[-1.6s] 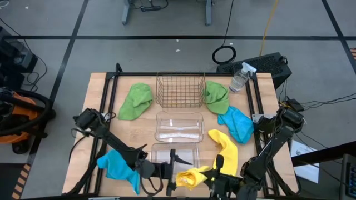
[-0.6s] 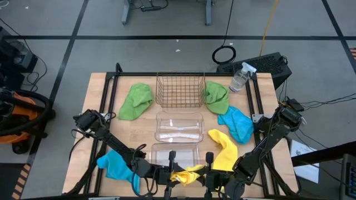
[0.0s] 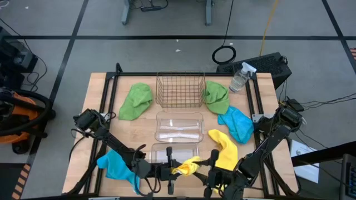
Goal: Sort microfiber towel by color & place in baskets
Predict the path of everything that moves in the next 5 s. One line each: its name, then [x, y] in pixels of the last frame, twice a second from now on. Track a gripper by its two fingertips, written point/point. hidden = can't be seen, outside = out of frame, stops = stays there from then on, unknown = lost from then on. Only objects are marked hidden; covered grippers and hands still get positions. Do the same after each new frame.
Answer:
yellow microfiber towel: [187, 167] [185, 165] [184, 162] [182, 160] [179, 163] [179, 159] [181, 152] [177, 177] [170, 196] [172, 195] [175, 192]
robot's left gripper: [191, 169]/[191, 171] [185, 154]/[186, 155] [189, 156]/[189, 157] [186, 162]/[186, 164] [183, 169]/[183, 170] [184, 161]/[184, 162] [185, 154]/[186, 155] [179, 182]/[179, 184] outside outside [170, 198]/outside
robot's right gripper: [192, 171]/[193, 162] [199, 174]/[201, 163] [200, 174]/[201, 164] [200, 174]/[201, 164] [183, 165]/[187, 153] [186, 163]/[189, 152] [188, 160]/[192, 149] [196, 171]/[199, 160] [187, 193]/[187, 178] outside/[190, 183] [187, 197]/[190, 183]

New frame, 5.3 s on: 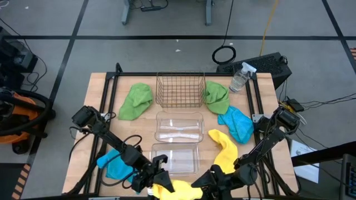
yellow microfiber towel: [177, 191] [178, 190] [180, 186] [184, 176] [177, 165] [173, 159] [175, 156] [181, 157] [187, 156] [191, 156] [195, 156]
clear plastic container: [175, 159] [175, 159] [175, 159] [175, 159] [175, 159] [177, 159] [179, 159] [185, 159] [191, 159] [193, 158] [196, 157]
robot's left gripper: [173, 196]/[173, 197] [175, 195]/[174, 197] [177, 194]/[177, 196] [174, 180]/[175, 196] [156, 174]/[161, 194] [160, 167]/[166, 186] [161, 165]/[167, 183] [160, 166]/[166, 185] stops
robot's right gripper: [188, 197]/[191, 186] [186, 194]/[188, 184] [187, 190]/[187, 187] [191, 176]/[191, 176] [181, 168]/[181, 168] [173, 156]/[172, 156] [177, 156]/[175, 153] [186, 157]/[181, 151] [196, 154]/[191, 148] [204, 155]/[197, 145] [213, 150]/[208, 140]

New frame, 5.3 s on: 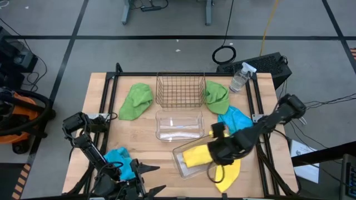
yellow microfiber towel: [197, 156] [197, 156] [189, 158] [185, 159] [182, 160] stops
yellow microfiber towel: [227, 159] [226, 159] [226, 159] [226, 159] [226, 159] [225, 159] [223, 160] [220, 160] [217, 160] [211, 158] [206, 156]
clear plastic container: [198, 157] [197, 157] [188, 159] [183, 160] [180, 160] stops
robot's left gripper: [160, 169]/[166, 187] [161, 169]/[166, 187] [167, 164]/[173, 181] [168, 162]/[174, 179] [169, 163]/[174, 181] [166, 168]/[171, 186] [166, 168]/[171, 186] [166, 167]/[171, 186] [180, 162]/[183, 183] [205, 157]/[207, 177] [207, 151]/[212, 170]
robot's right gripper: [215, 146]/[213, 138] [224, 147]/[225, 147] [213, 154]/[213, 154] [207, 156]/[207, 156] [207, 160]/[207, 160] [224, 162]/[224, 162] [232, 155]/[235, 146] [229, 154]/[230, 149] [225, 153]/[225, 153] [219, 160]/[219, 160] [214, 152]/[214, 152]

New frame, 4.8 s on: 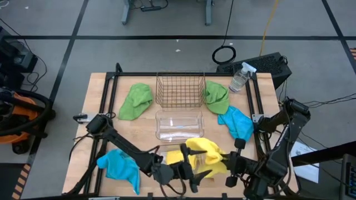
yellow microfiber towel: [207, 157] [206, 155] [207, 159] [204, 169] [202, 176] [202, 185] [202, 185] [197, 181] [196, 172] [195, 166] [195, 167]
robot's left gripper: [207, 152]/[212, 170] [207, 141]/[213, 159] [209, 159]/[209, 161] [205, 171]/[205, 171] [204, 175]/[204, 175] [202, 186]/[202, 186] [201, 188]/[201, 188] [202, 188]/[202, 189] [197, 177]/[198, 183] [183, 168]/[190, 186] [191, 159]/[196, 169]
robot's right gripper: [216, 155]/[216, 154] [213, 151]/[213, 150] [211, 155]/[212, 153] [215, 166]/[216, 155] [223, 178]/[223, 165] [216, 191]/[216, 177] [219, 198]/[216, 181] [205, 188]/[203, 173] [204, 171]/[204, 170] [205, 165]/[205, 165] [203, 166]/[203, 166]

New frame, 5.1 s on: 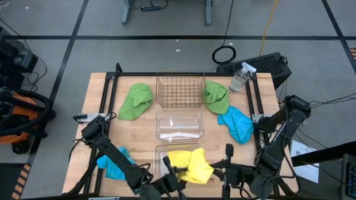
yellow microfiber towel: [196, 167] [195, 181] [195, 173] [196, 166] [197, 167] [199, 172] [198, 175] [194, 171] [190, 166] [186, 160] [181, 159]
robot's left gripper: [194, 167]/[196, 171] [197, 180]/[198, 180] [198, 183]/[199, 183] [195, 173]/[195, 174] [202, 173]/[203, 174] [206, 180]/[207, 181] [207, 186]/[207, 188] [175, 172]/[182, 185] [165, 176]/[172, 188] stops
robot's right gripper: [204, 166]/[204, 166] [199, 174]/[199, 172] [201, 184]/[201, 177] [213, 184]/[215, 170] [210, 183]/[214, 165] [198, 190]/[198, 169] [197, 180]/[197, 176] [196, 171]/[196, 171] [187, 160]/[187, 160] [187, 162]/[187, 162] [184, 161]/[184, 160]

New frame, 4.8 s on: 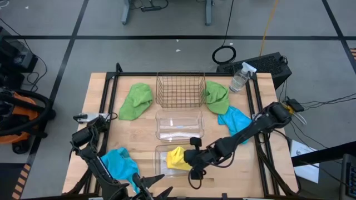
yellow microfiber towel: [182, 159] [179, 160] [176, 161] stops
robot's left gripper: [165, 175]/[173, 187] [165, 175]/[173, 187] [165, 175]/[173, 187] [165, 175]/[173, 187] [165, 175]/[173, 188] [165, 176]/[172, 187] [168, 170]/[176, 182] [177, 199]/outside [163, 163]/[165, 173] [130, 161]/[135, 170] [118, 161]/[125, 170]
robot's right gripper: [185, 160]/[185, 160] [182, 164]/[182, 160] [182, 169]/[181, 159] [174, 167]/[174, 164] [174, 165]/[174, 164] [184, 165]/[184, 164] [210, 179]/[210, 179] [218, 195]/[218, 194] stops

